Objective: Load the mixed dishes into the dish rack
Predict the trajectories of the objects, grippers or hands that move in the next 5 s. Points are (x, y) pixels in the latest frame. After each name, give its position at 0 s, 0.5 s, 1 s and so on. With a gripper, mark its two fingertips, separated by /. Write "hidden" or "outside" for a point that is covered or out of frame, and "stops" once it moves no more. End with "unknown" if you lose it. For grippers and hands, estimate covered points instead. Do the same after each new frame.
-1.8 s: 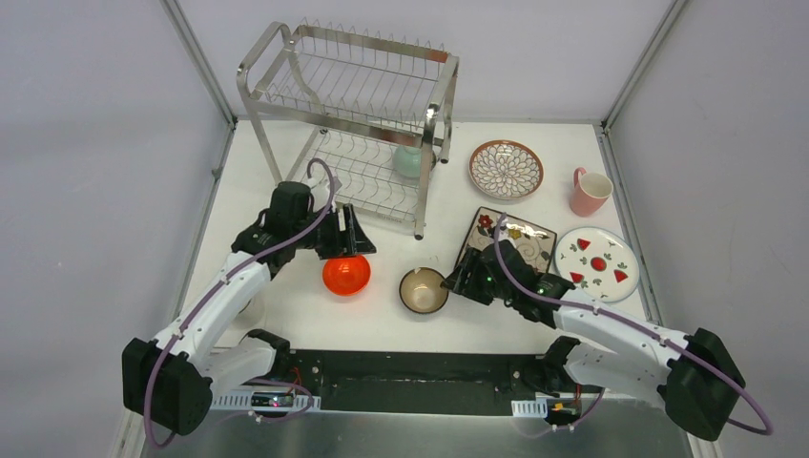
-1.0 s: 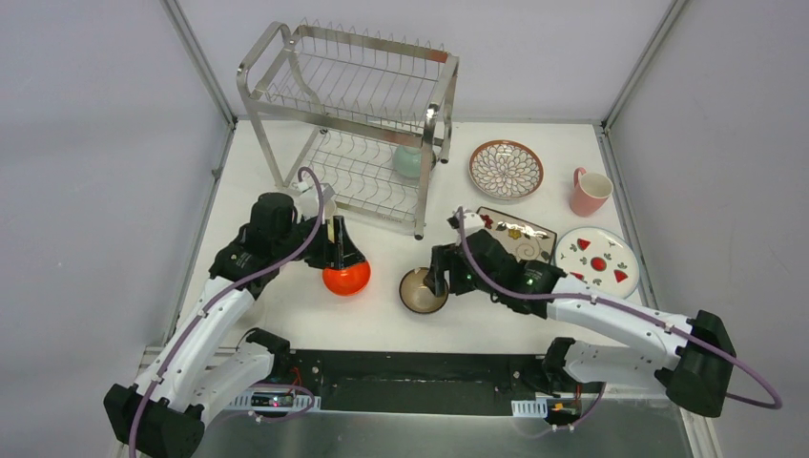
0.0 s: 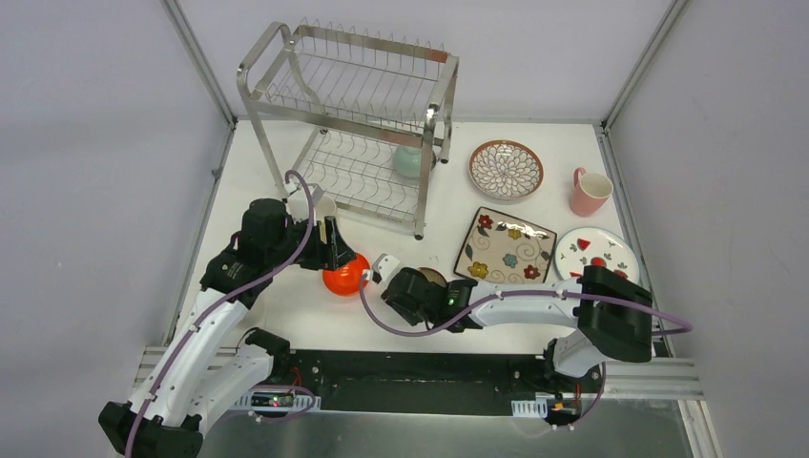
robot's left gripper: (337, 250)/(357, 253) (348, 252)/(365, 260) (365, 259)/(370, 288) (390, 262)/(382, 299) (408, 268)/(393, 310) (412, 276)/(396, 314) (413, 275)/(398, 309) (415, 276)/(401, 307) (414, 273)/(401, 304) (416, 269)/(404, 300) (416, 267)/(404, 298)
robot's right gripper: (402, 306)/(408, 298) (399, 301)/(399, 301) (406, 289)/(406, 289) (407, 296)/(407, 296) (405, 299)/(405, 299) (402, 296)/(403, 296) (402, 295)/(402, 295) (401, 292)/(401, 292) (401, 290)/(401, 290) (404, 286)/(404, 286) (405, 285)/(405, 285)

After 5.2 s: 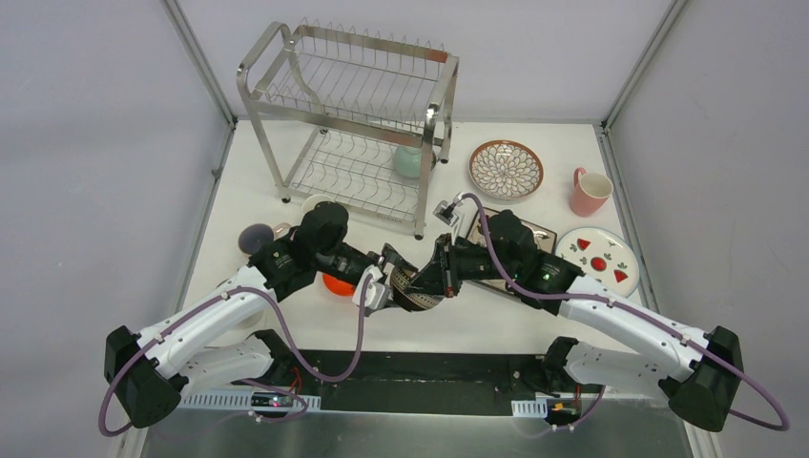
dark patterned bowl: (415, 286) (411, 284) (408, 280) (406, 268) (404, 257) (389, 223) (374, 194) (370, 186) (370, 180) (371, 176) (376, 181)
robot's left gripper: (417, 268)/(405, 299) (417, 269)/(405, 299) (413, 267)/(403, 296) (409, 265)/(401, 293) (403, 248)/(399, 276) (379, 199)/(389, 222) (364, 184)/(379, 196) (360, 178)/(376, 181) (359, 174)/(373, 169) (362, 172)/(374, 162) (367, 183)/(377, 170)
robot's right gripper: (407, 287)/(407, 287) (407, 288)/(407, 287) (415, 293)/(422, 283) (420, 298)/(434, 277) (443, 278)/(465, 254) (454, 277)/(477, 255) (463, 280)/(486, 258) (465, 280)/(488, 258) stops

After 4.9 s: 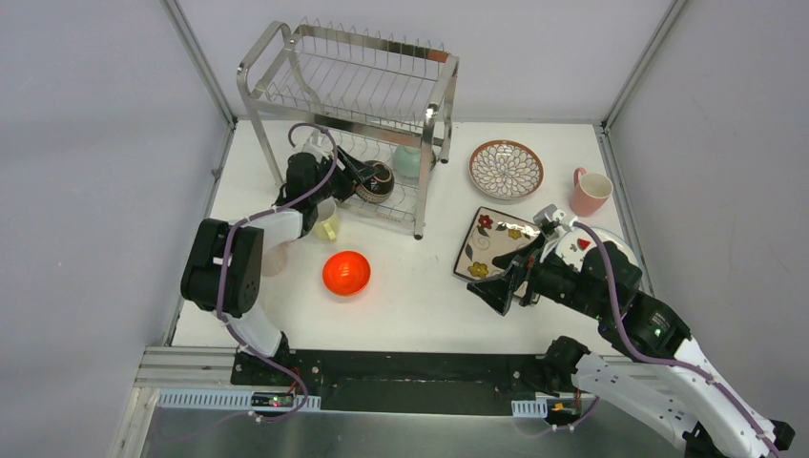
dark patterned bowl: (374, 181) (382, 183) (388, 184) (392, 186) (391, 188) (389, 189) (388, 190) (389, 191) (396, 191) (401, 191) (402, 191)
robot's left gripper: (366, 178)/(376, 167) (373, 180)/(382, 168) (383, 178)/(391, 167) (388, 183)/(397, 172) (383, 179)/(397, 170) (372, 184)/(391, 174) (365, 181)/(386, 172) (372, 179)/(390, 172) (384, 183)/(401, 178) (390, 184)/(410, 182) (394, 189)/(407, 187)

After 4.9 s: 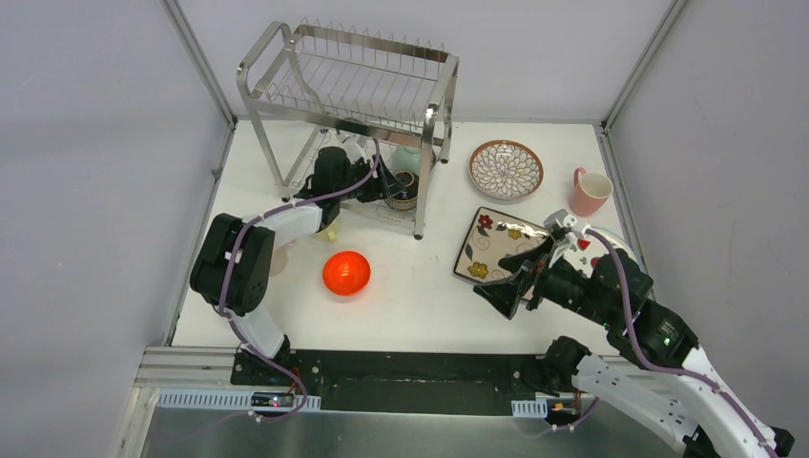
dark patterned bowl: (402, 191) (403, 191) (402, 187) (380, 177) (363, 172) (361, 167) (362, 161) (363, 151) (364, 146) stops
robot's left gripper: (392, 187)/(406, 185) (403, 189)/(412, 187) (408, 198)/(416, 196) (386, 186)/(397, 182) (367, 177)/(381, 171) (354, 170)/(367, 164) (354, 171)/(367, 164) (356, 158)/(369, 152) (361, 151)/(374, 147) (349, 149)/(369, 143) (340, 137)/(361, 130)

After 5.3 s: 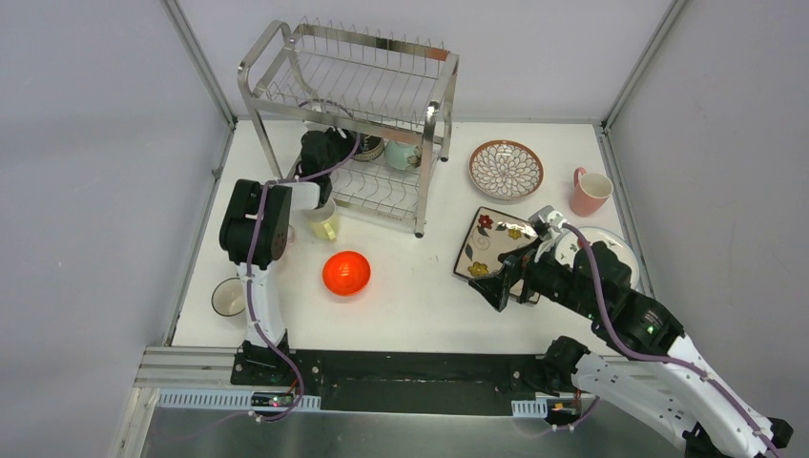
robot's left gripper: (348, 136)/(364, 131) (355, 133)/(369, 129) (363, 133)/(377, 130) (373, 142)/(387, 140) (361, 160)/(379, 157) (346, 159)/(367, 153) (342, 184)/(361, 171) (317, 193)/(347, 183) (319, 205)/(349, 219) (294, 217)/(330, 221) (276, 221)/(315, 222)
robot's right gripper: (470, 279)/(497, 257) (474, 279)/(501, 257) (477, 279)/(504, 257) (474, 278)/(501, 257) (475, 276)/(503, 256) (477, 273)/(505, 257) (475, 269)/(505, 257) (470, 266)/(500, 257) (430, 260)/(460, 249) (397, 257)/(420, 235) (365, 281)/(372, 263)

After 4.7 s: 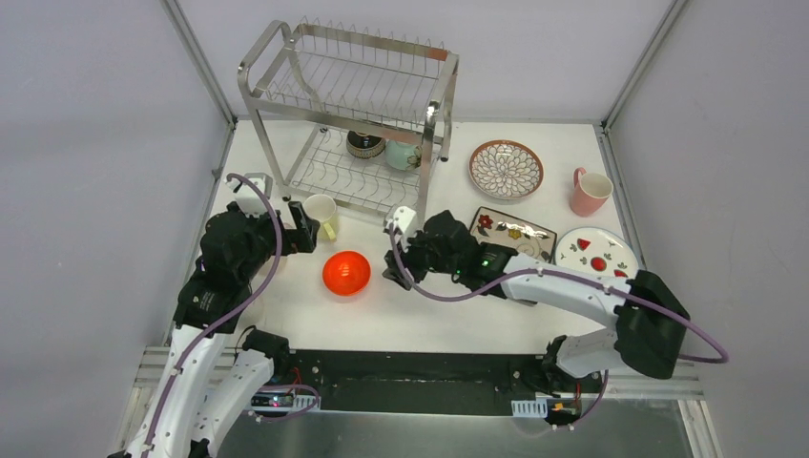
orange bowl: (346, 273) (346, 273) (346, 273) (355, 272) (374, 270) (403, 263) (421, 268) (428, 277) (421, 286) (414, 289) (408, 290)
robot's left gripper: (280, 218)/(318, 220) (274, 220)/(312, 221) (270, 220)/(309, 220) (270, 220)/(309, 221) (268, 220)/(307, 220) (294, 220)/(326, 228) (342, 228)/(362, 253) (373, 245)/(377, 284) (394, 263)/(385, 303) (401, 266)/(390, 305) (403, 267)/(392, 306)
robot's right gripper: (383, 273)/(393, 255) (354, 293)/(358, 273) (345, 301)/(346, 281) (348, 295)/(349, 292) (364, 294)/(365, 293) (396, 280)/(397, 279) (416, 285)/(416, 283) (425, 294)/(425, 293) (413, 295)/(413, 294) (406, 297)/(406, 296) (401, 297)/(401, 296)

